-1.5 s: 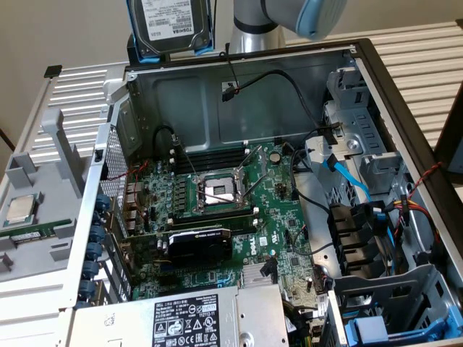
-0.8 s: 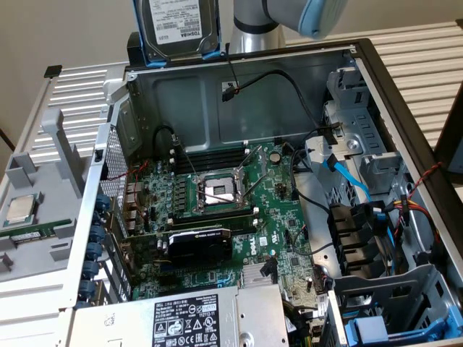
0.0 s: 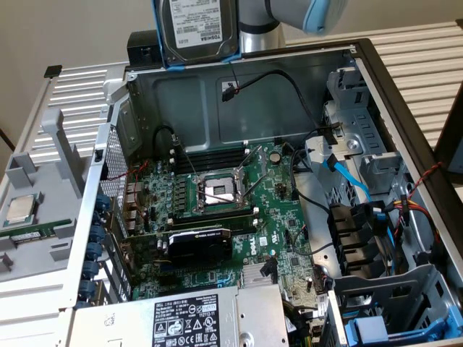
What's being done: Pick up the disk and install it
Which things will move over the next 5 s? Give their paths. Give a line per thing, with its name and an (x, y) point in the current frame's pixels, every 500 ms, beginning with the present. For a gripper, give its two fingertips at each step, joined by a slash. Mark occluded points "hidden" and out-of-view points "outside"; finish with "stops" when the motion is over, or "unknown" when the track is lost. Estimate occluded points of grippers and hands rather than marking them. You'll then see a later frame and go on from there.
hard disk in blue caddy: (195, 11) (204, 13) (214, 16) (224, 19) (231, 23) (238, 27) (247, 29) (256, 31) (268, 30) (276, 30) (284, 27)

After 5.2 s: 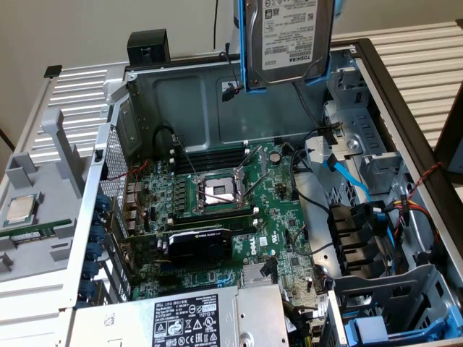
hard disk in blue caddy: (290, 25) (296, 24) (303, 22) (308, 18) (314, 14) (320, 10) (326, 13) (333, 15) (345, 17) (358, 18) (368, 20)

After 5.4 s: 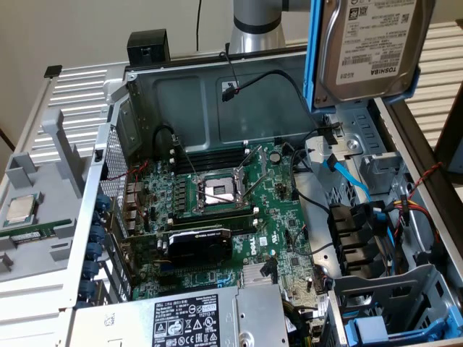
hard disk in blue caddy: (375, 21) (383, 24) (389, 28) (395, 33) (400, 37) (402, 39) (402, 39) (402, 40) (403, 40) (408, 48) (415, 56)

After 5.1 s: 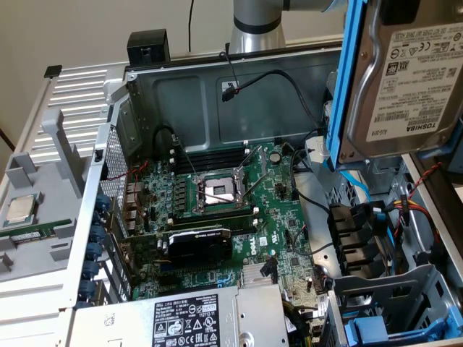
hard disk in blue caddy: (416, 58) (421, 68) (425, 79) (430, 89) (433, 107) (436, 127) (438, 146) (439, 163) (440, 180) (440, 194) (440, 205)
black robot gripper: outside outside outside (456, 14)/(447, 3) (457, 35)/(449, 22) (459, 64)/(450, 49) (460, 97)/(451, 80) (461, 124)/(452, 106) (461, 150)/(453, 132) (460, 171)/(451, 153) (458, 189)/(449, 170)

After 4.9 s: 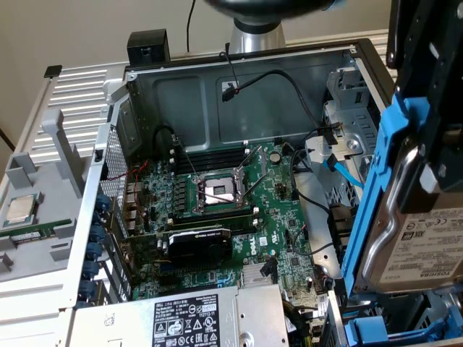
hard disk in blue caddy: (440, 204) (438, 208) (437, 210) (436, 208) (435, 205) (434, 207) (433, 211) (432, 217) stops
black robot gripper: (458, 187)/(449, 168) (457, 194)/(448, 175) (456, 196)/(447, 177) (455, 192)/(447, 174) (454, 189)/(446, 171) (452, 192)/(443, 174) (450, 197)/(442, 179) (449, 205)/(441, 187) stops

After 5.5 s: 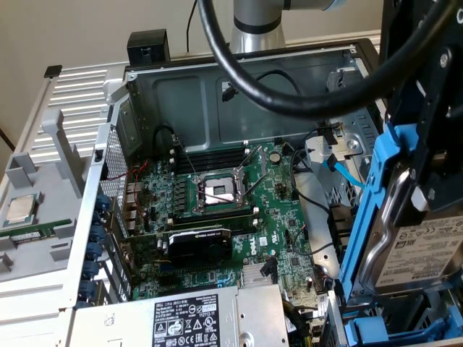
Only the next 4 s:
hard disk in blue caddy: (432, 220) (432, 222) (431, 224) (430, 226) (428, 228) (426, 228) stops
black robot gripper: (447, 209)/(439, 191) (446, 212)/(438, 194) (446, 215)/(438, 197) (444, 218)/(436, 200) (442, 221)/(434, 203) (440, 221)/(432, 203) stops

